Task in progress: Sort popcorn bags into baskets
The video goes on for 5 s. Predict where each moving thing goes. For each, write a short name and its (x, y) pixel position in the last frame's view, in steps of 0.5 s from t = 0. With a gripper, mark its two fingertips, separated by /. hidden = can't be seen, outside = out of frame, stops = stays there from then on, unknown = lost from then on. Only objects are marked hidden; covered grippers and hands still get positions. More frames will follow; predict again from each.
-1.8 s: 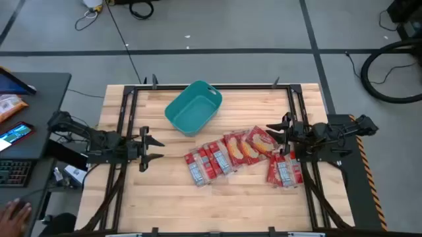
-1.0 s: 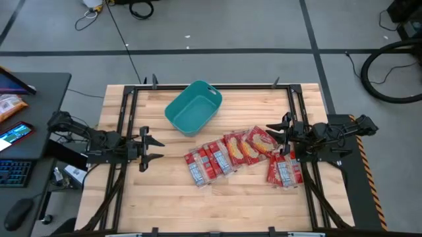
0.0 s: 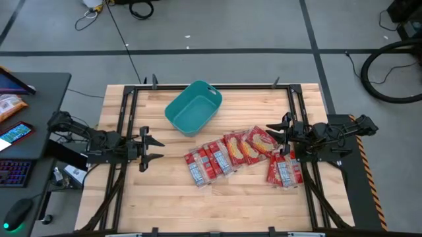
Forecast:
robot's left gripper: (165, 146)/(165, 156) (165, 146)/(165, 156) (165, 146)/(165, 156) (165, 146)/(165, 156) (164, 147)/(162, 157) (165, 147)/(161, 156) (171, 144)/(170, 153) (179, 154)/(178, 163) (184, 160)/(182, 169) (191, 162)/(187, 170) (194, 161)/(191, 166)

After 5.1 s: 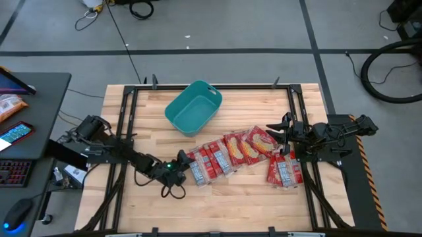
red popcorn bag with blue label: (201, 166) (201, 165) (198, 162) (193, 152) (192, 144) (192, 140) (190, 130) (191, 109) (196, 104) (194, 105) (194, 111)
robot's left gripper: (194, 160)/(191, 165) (193, 163)/(193, 164) (188, 159)/(188, 160) (184, 149)/(184, 150) (180, 140)/(181, 140) (181, 140)/(181, 141) (178, 132)/(178, 132) (176, 112)/(177, 112) (188, 112)/(188, 113) (187, 109)/(187, 110) (186, 108)/(188, 109)

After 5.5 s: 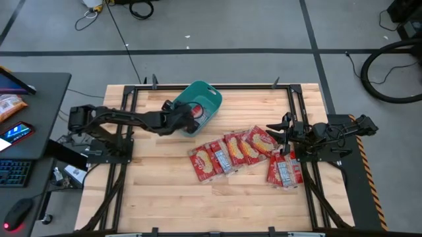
red popcorn bag with yellow logo: (206, 163) (206, 163) (206, 163) (206, 163) (206, 163) (206, 163) (206, 163) (208, 158) (208, 145) (202, 116) (200, 106)
robot's left gripper: (187, 108)/(192, 111) (195, 118)/(198, 124) (204, 145)/(204, 151) (206, 156)/(205, 162) (198, 163)/(195, 167) (197, 161)/(193, 165) (197, 163)/(195, 166) (197, 166)/(197, 167) (198, 147)/(198, 148) (199, 127)/(200, 128) (193, 111)/(193, 111)

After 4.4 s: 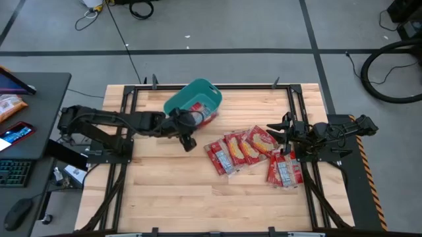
red popcorn bag with yellow logo: (202, 118) (201, 107) (195, 100) (192, 101) (191, 106) (190, 110) stops
red popcorn bag with blue label: (222, 157) (222, 157) (222, 157) (222, 157) (222, 157) (222, 157) (222, 157) (222, 157) (223, 155) (224, 150) (220, 129)
robot's left gripper: (197, 128)/(198, 129) (196, 114)/(196, 115) (190, 105)/(191, 106) (185, 106)/(187, 109) (198, 112)/(201, 120) (211, 135)/(210, 142) (218, 150)/(216, 157) (222, 151)/(219, 157) (220, 154)/(219, 155) (217, 148)/(217, 149) (212, 130)/(212, 130)

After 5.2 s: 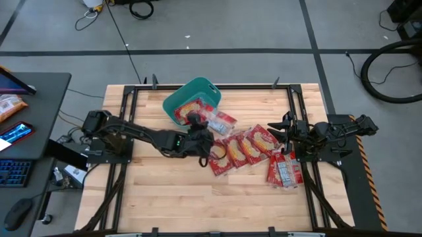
red popcorn bag with blue label: (218, 119) (212, 113) (207, 107) (201, 101) (201, 101) (202, 101) (201, 101) (196, 103) (192, 106) stops
robot's left gripper: (208, 121)/(208, 121) (201, 109)/(201, 109) (197, 107)/(197, 107) (195, 105)/(195, 105) (195, 105)/(195, 105) (195, 105)/(195, 105) (195, 104)/(195, 105) (188, 103)/(188, 103) (185, 107)/(186, 107) (189, 106)/(192, 112) (212, 133)/(210, 140)

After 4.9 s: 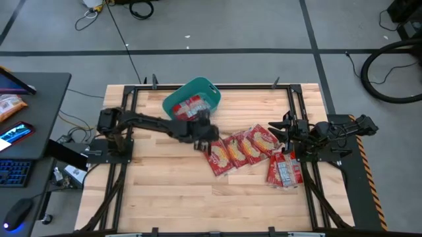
red popcorn bag with yellow logo: (218, 157) (218, 157) (217, 155) (215, 145) (212, 129) (203, 102) (192, 97) (190, 105) stops
robot's left gripper: (210, 124)/(209, 131) (212, 153)/(208, 159) (213, 156)/(209, 161) (209, 157)/(208, 157) (208, 134)/(208, 134) (198, 107)/(198, 107) (189, 105)/(190, 105) (189, 107)/(190, 109) (195, 105)/(197, 110) (212, 121)/(212, 127) (216, 136)/(214, 141)

